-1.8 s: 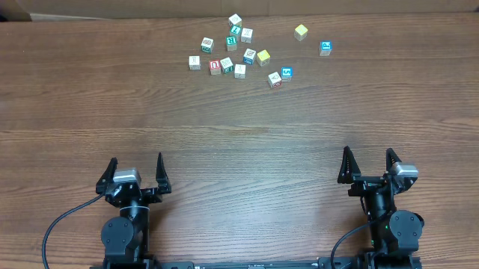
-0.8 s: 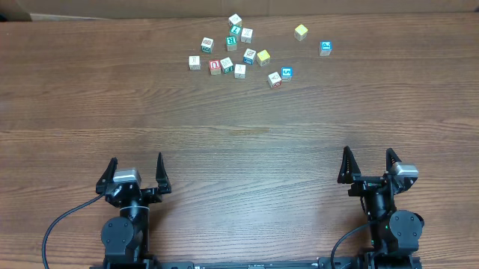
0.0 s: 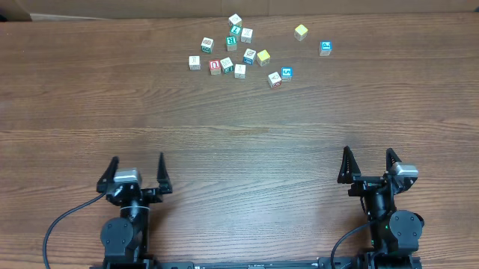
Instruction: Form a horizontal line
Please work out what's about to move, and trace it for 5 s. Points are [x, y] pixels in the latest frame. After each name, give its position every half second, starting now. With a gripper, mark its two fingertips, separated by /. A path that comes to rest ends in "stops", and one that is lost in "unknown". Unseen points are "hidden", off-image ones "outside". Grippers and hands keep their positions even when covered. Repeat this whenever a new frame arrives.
robot's left gripper: [117, 158]/[158, 155] [109, 145]/[158, 149] [102, 80]/[154, 87] [140, 39]/[186, 50] [158, 47]/[194, 47] [169, 56]/[200, 56] [179, 60]/[193, 60] [163, 35]/[170, 35] [79, 107]/[90, 105] [106, 140]/[114, 139] [116, 151]/[123, 152]

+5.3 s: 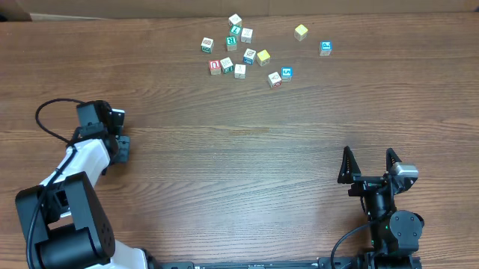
robot's left gripper: [107, 148]/[114, 149] [89, 142]/[125, 145] [136, 8]/[179, 13] [187, 61]/[215, 74] [199, 56]/[222, 70] [207, 61]/[214, 65] [145, 29]/[158, 32] [106, 133]/[117, 128] [117, 155]/[123, 149] [121, 145]/[128, 141] [123, 154]/[130, 152]

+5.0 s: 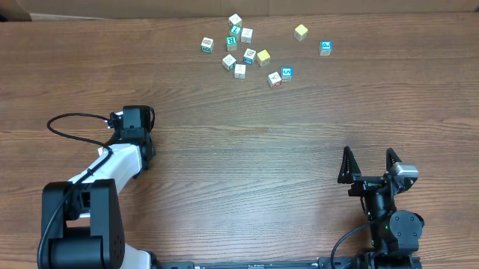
robot's left gripper: [123, 154]/[130, 152] [119, 158]/[127, 155] [115, 160]/[123, 157] [122, 148]/[131, 147] [124, 149]/[140, 147] [125, 149]/[141, 146] [129, 147]/[140, 146] [125, 145]/[136, 144] [115, 144]/[140, 142] [112, 101]/[148, 99] [71, 156]/[123, 146]
robot's right gripper: [349, 147]/[387, 148] [349, 147]/[387, 148] [349, 147]/[387, 148] [349, 147]/[388, 148] [349, 147]/[387, 148] [349, 147]/[387, 148] [349, 147]/[387, 148] [349, 147]/[387, 148] [349, 147]/[387, 148] [349, 147]/[387, 148] [316, 167]/[336, 157]

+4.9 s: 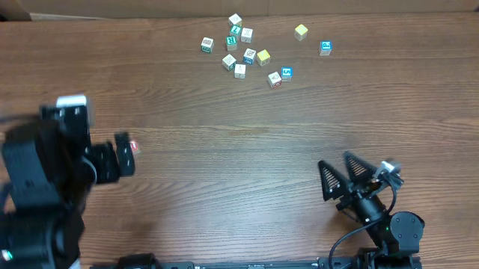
yellow block: [263, 58] [263, 58] [263, 58] [263, 58] [263, 58] [263, 57] [263, 57] [263, 55] [255, 61] [216, 100] [158, 146]
robot's left gripper: [73, 142]/[126, 135] [55, 197]/[105, 172] [54, 209]/[102, 181] stops
robot's right gripper: [321, 162]/[344, 153] [312, 150]/[337, 149] [309, 89]/[337, 91] [279, 61]/[310, 55] [262, 62]/[288, 49] [253, 64]/[277, 51] [256, 61]/[275, 49] [262, 57]/[271, 52] [264, 49]/[270, 47] [207, 93]/[212, 91] [155, 144]/[159, 140]

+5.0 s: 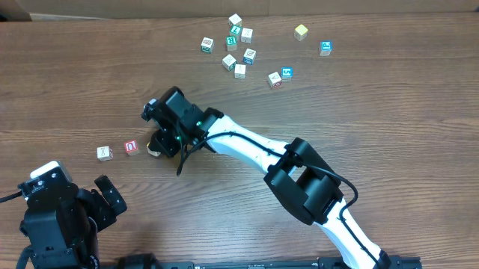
red U block: [132, 147] [132, 147] [132, 147] [130, 148] [129, 148] [127, 150] [126, 150] stops
yellow block: [154, 149] [149, 133] hidden hidden hidden hidden hidden hidden hidden hidden [147, 140]
robot's right gripper: [154, 145]/[158, 140] [149, 129]/[154, 126] [149, 135]/[155, 134] [144, 139]/[151, 138] [140, 140]/[146, 139] [145, 137]/[152, 137] [142, 141]/[149, 141] [134, 144]/[141, 144] [145, 140]/[156, 139] [146, 133]/[179, 129] [230, 35]/[263, 37]

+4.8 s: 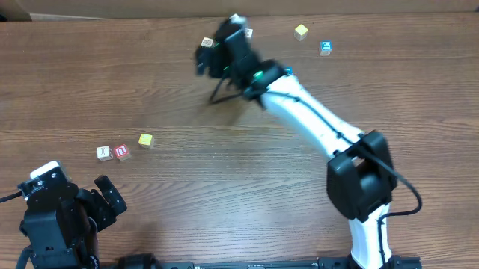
white block with blue side: hidden hidden [249, 56] hidden hidden [235, 63] [185, 116] [166, 142] hidden hidden [165, 147]
robot's left gripper: [54, 209]/[103, 181] [54, 209]/[103, 182] [54, 209]/[103, 182] [54, 209]/[103, 182] [54, 209]/[103, 182] [54, 209]/[103, 181] [55, 212]/[103, 184] [54, 210]/[103, 182] [62, 181]/[109, 157] [75, 148]/[115, 121] [37, 159]/[50, 121]
robot's right gripper: [203, 53]/[238, 54] [238, 44]/[266, 48] [236, 57]/[254, 59] [239, 52]/[254, 54] [248, 53]/[252, 53] [227, 69]/[232, 69] [187, 130]/[192, 129] [166, 142]/[170, 143] [154, 144]/[181, 146] [163, 133]/[195, 134] [195, 134]/[228, 136]

